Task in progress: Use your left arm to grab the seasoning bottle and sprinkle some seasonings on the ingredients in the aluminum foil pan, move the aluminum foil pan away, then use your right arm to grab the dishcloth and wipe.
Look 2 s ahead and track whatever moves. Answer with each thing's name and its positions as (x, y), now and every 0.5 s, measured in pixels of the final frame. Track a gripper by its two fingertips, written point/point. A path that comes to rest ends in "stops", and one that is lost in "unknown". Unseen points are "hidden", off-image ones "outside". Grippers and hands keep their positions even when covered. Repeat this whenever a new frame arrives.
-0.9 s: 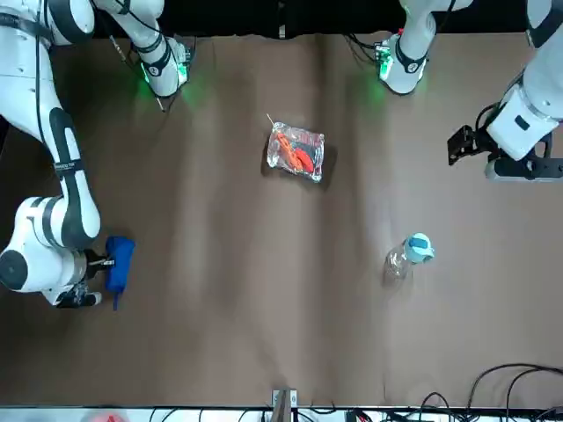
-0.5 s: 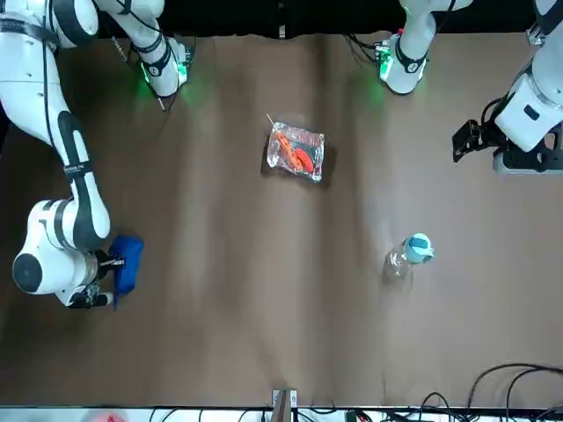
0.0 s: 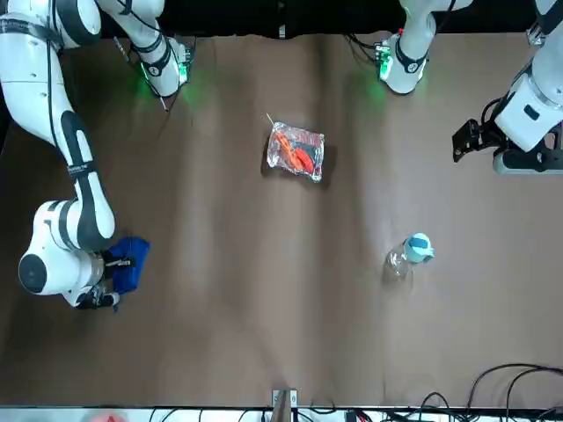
left gripper: (134, 265)/(128, 258) (130, 264)/(126, 258) (123, 231)/(120, 225) (115, 196)/(113, 189) (109, 165)/(107, 158)

